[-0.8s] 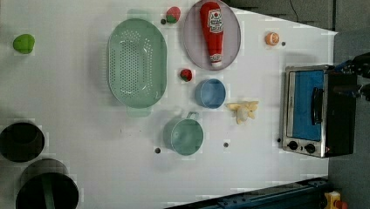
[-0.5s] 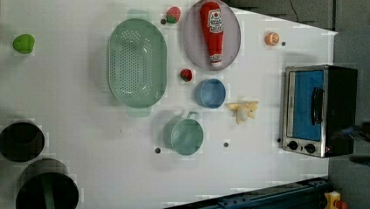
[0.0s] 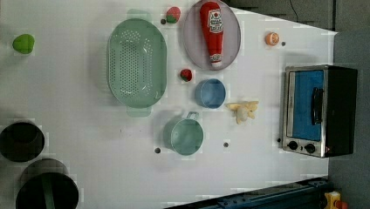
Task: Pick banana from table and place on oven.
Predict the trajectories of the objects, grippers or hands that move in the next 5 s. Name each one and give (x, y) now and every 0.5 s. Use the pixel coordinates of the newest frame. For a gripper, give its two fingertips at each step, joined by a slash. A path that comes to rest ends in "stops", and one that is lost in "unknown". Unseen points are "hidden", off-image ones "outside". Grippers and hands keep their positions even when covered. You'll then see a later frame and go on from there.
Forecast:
peeled toy banana: (243, 111) (243, 111) (243, 111) (243, 111) (242, 113) (244, 111) (273, 104) (329, 99) (348, 104) (345, 114) (343, 124)
black robot gripper: outside outside outside (251, 98)/(262, 118) (241, 108)/(250, 121) (243, 108)/(249, 115) (272, 100)/(279, 109) (330, 94)/(339, 104) (348, 98)/(358, 108) (346, 109)/(354, 118) (342, 119)/(350, 127)

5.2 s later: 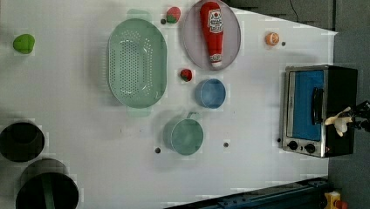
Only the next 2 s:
black robot gripper: (338, 116)/(347, 124) (344, 104)/(353, 123) (342, 98)/(353, 116) (347, 100)/(360, 125) (351, 110)/(365, 139)

